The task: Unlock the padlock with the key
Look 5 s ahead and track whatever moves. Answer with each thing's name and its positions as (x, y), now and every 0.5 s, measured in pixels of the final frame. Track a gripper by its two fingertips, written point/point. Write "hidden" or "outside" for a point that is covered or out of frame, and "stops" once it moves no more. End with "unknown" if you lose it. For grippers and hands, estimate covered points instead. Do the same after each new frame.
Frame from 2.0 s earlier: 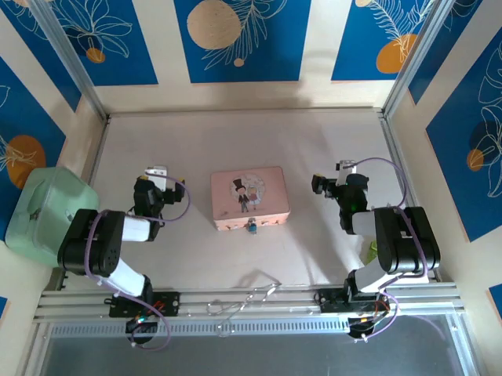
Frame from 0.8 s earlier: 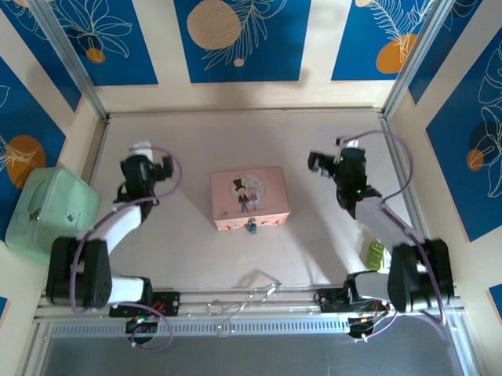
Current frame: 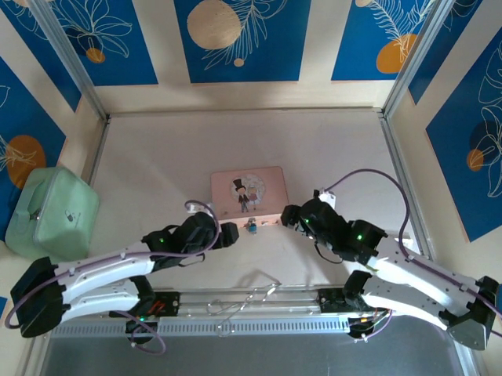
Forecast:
robot's left gripper: (213, 226)/(232, 222) (219, 216)/(236, 210) (222, 212)/(237, 207) (233, 207)/(245, 204) (221, 208)/(232, 203) (216, 215)/(227, 210) (214, 219)/(224, 214) (215, 218)/(226, 211) (223, 219)/(235, 213) (231, 226)/(238, 224) (237, 224)/(244, 222)
robot's right gripper: (286, 214)/(308, 221) (263, 223)/(290, 226) (262, 226)/(281, 228) (253, 224)/(268, 225) (242, 221)/(259, 222) (242, 217)/(257, 217) (246, 218)/(256, 218) (248, 218)/(253, 218) stops

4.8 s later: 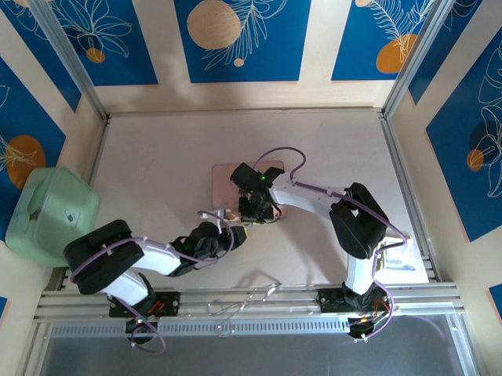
robot's left gripper: (234, 226)/(243, 224) (239, 222)/(246, 221) (243, 222)/(246, 221) (245, 221)/(246, 220) (246, 219)/(247, 219) (246, 219)/(246, 219) (246, 219)/(246, 219) (245, 219)/(245, 219) (236, 222)/(242, 218) (240, 220)/(244, 217) (243, 219)/(246, 218)
robot's right gripper: (247, 221)/(251, 222) (247, 221)/(251, 222) (246, 221)/(250, 222) (243, 220)/(261, 223) (250, 213)/(263, 217) (241, 214)/(253, 216) (244, 218)/(257, 220) (244, 217)/(250, 218) stops

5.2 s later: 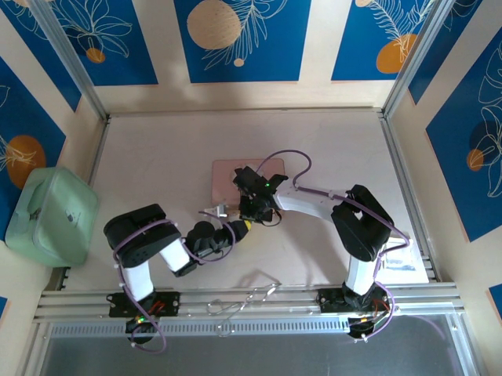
robot's left gripper: (244, 219)/(247, 218) (246, 220)/(247, 220) (244, 219)/(245, 219) (243, 220)/(244, 220) (232, 217)/(253, 221) (207, 210)/(223, 208) (211, 214)/(224, 212) (212, 216)/(225, 214) (218, 219)/(231, 217) (206, 211)/(218, 207) (202, 215)/(213, 212)
robot's right gripper: (245, 218)/(249, 219) (245, 218)/(250, 219) (245, 219)/(249, 221) (243, 220)/(247, 221) (242, 220)/(246, 221) (243, 220)/(247, 222) (243, 221)/(248, 222) (246, 225)/(260, 227) (266, 222)/(268, 222) (242, 225)/(260, 227) (237, 222)/(255, 221)

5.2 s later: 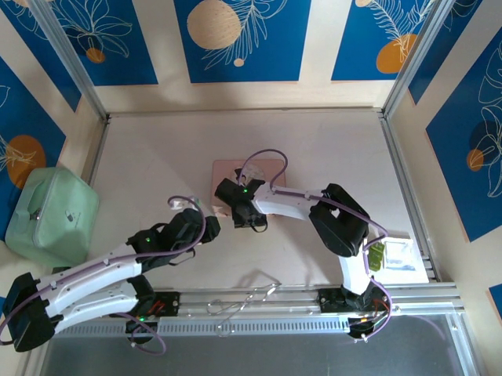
robot's left gripper: (201, 218)/(212, 214) (201, 218)/(212, 215) (201, 219)/(212, 215) (203, 220)/(214, 217) (201, 196)/(218, 189) (209, 181)/(223, 175) (212, 185)/(222, 181) (209, 192)/(219, 187) (209, 193)/(218, 188) stops
robot's right gripper: (242, 223)/(254, 222) (246, 223)/(249, 222) (244, 221)/(245, 221) (245, 219)/(245, 219) (250, 223)/(264, 224) (246, 221)/(262, 225) (246, 218)/(260, 220) (247, 216)/(261, 217) (247, 214)/(261, 215) (245, 216)/(261, 216) (245, 217)/(259, 212)

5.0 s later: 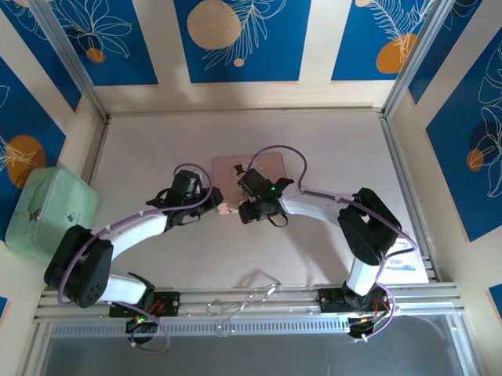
small silver key: hidden hidden (260, 218) hidden hidden hidden hidden hidden hidden hidden (251, 225)
robot's right gripper: (245, 217)/(259, 212) (247, 221)/(261, 216) (262, 223)/(274, 220) (258, 216)/(267, 213) (256, 217)/(266, 214) (251, 217)/(259, 213) (251, 215)/(257, 212) (250, 217)/(257, 214) (251, 218)/(256, 216) (252, 218)/(253, 218) (252, 219)/(253, 219)

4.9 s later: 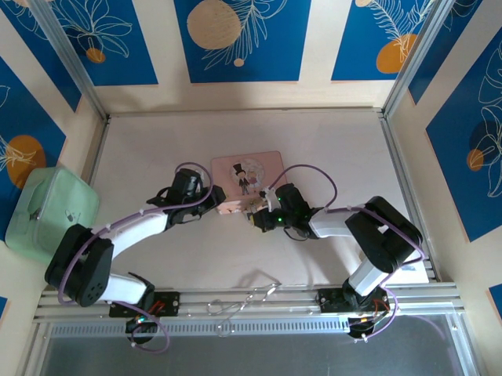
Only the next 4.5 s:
robot's left gripper: (210, 196)/(220, 190) (216, 205)/(227, 199) (235, 215)/(243, 211) (240, 208)/(247, 204) (234, 208)/(240, 203) (239, 205)/(243, 201) (240, 204)/(244, 200) stops

